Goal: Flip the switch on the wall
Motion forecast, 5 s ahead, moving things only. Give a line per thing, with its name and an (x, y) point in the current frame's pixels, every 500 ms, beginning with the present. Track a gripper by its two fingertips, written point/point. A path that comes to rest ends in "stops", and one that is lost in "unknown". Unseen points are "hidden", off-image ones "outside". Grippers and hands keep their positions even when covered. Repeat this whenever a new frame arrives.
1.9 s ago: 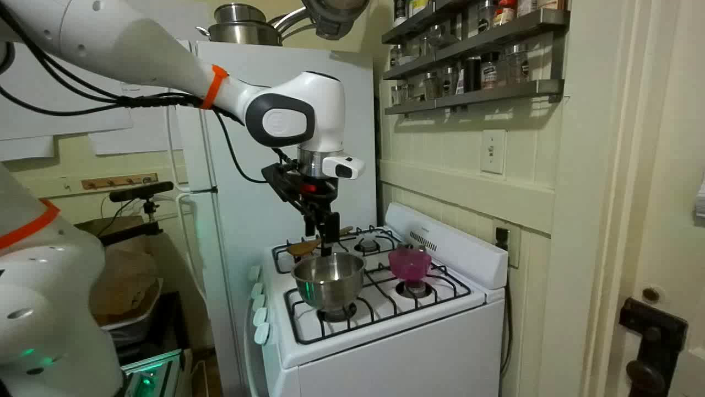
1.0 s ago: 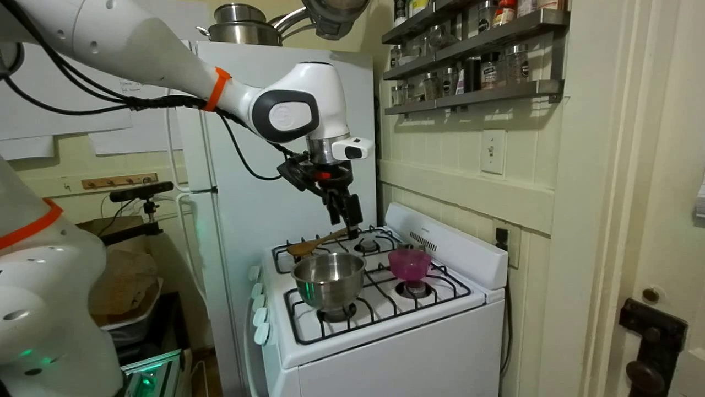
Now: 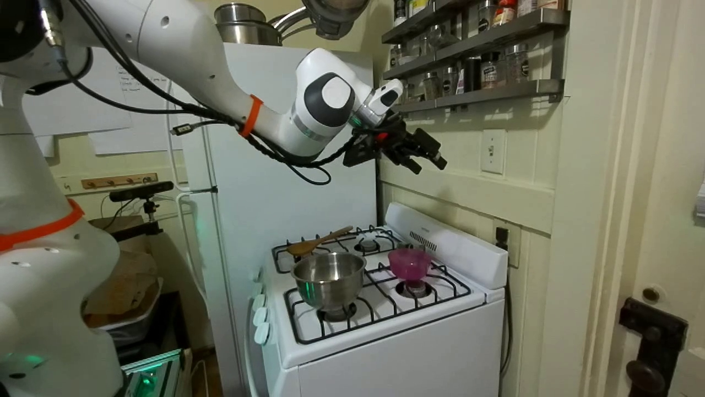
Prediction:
gripper: (444, 166)/(420, 172) (469, 154)/(444, 163) (474, 150)/(448, 159) (485, 128)/(458, 139) (486, 121)/(472, 125) (485, 128)/(484, 128) (485, 134)/(485, 134) (486, 139)/(486, 139) stops

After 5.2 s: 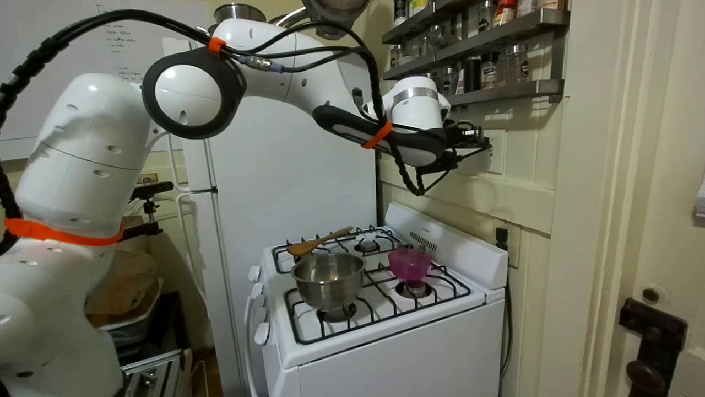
gripper: (487, 142)/(487, 142) (487, 143)/(487, 143) (487, 145)/(487, 145) (485, 153)/(485, 153) (480, 142)/(480, 142) (487, 139)/(486, 139) (491, 137)/(490, 137) (492, 136)/(492, 136) (489, 142)/(489, 142) (488, 150)/(487, 150) (475, 156)/(475, 156)

